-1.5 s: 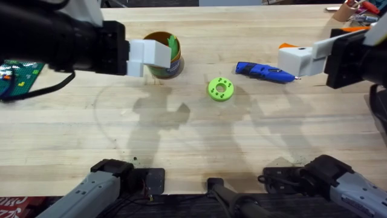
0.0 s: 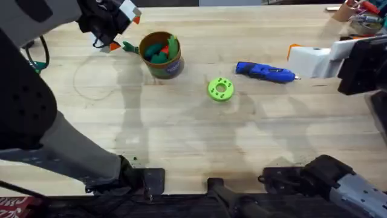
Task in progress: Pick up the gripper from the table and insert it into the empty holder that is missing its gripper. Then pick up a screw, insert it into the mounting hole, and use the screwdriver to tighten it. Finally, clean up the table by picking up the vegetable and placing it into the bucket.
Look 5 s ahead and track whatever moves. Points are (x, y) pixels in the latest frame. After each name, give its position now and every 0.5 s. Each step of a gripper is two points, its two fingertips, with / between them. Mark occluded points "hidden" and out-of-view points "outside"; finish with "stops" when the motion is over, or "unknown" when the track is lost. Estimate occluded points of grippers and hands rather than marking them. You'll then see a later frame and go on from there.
green toy vegetable: (131, 48) (131, 48) (132, 49) (132, 50) (119, 28) (139, 35) (160, 41) hidden hidden hidden hidden
left gripper: (113, 49)/(138, 24) (117, 52)/(138, 35) (123, 53)/(138, 45) (129, 50)/(136, 47) (112, 26)/(118, 23) (125, 35)/(146, 28) (138, 43)/(174, 32) (128, 40)/(166, 35) (117, 38)/(158, 38) (116, 40)/(158, 42) (116, 42)/(157, 46)
right gripper: (290, 47)/(340, 39) (283, 53)/(331, 45) (277, 58)/(323, 51) (277, 58)/(323, 51) (277, 58)/(323, 51) (277, 58)/(323, 51) (277, 58)/(323, 51) (283, 54)/(330, 48) (288, 50)/(337, 44) (288, 52)/(335, 48) (288, 54)/(334, 52)

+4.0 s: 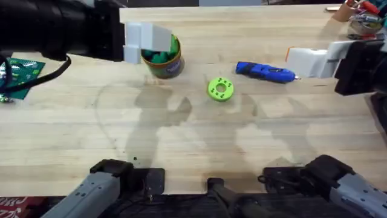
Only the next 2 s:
left gripper: (117, 38)/(158, 38) (116, 40)/(158, 42) (116, 42)/(157, 46) (114, 46)/(155, 50) (112, 51)/(152, 54)
right gripper: (288, 50)/(337, 44) (288, 52)/(335, 48) (288, 54)/(334, 52) (288, 57)/(331, 56) (287, 60)/(326, 61)

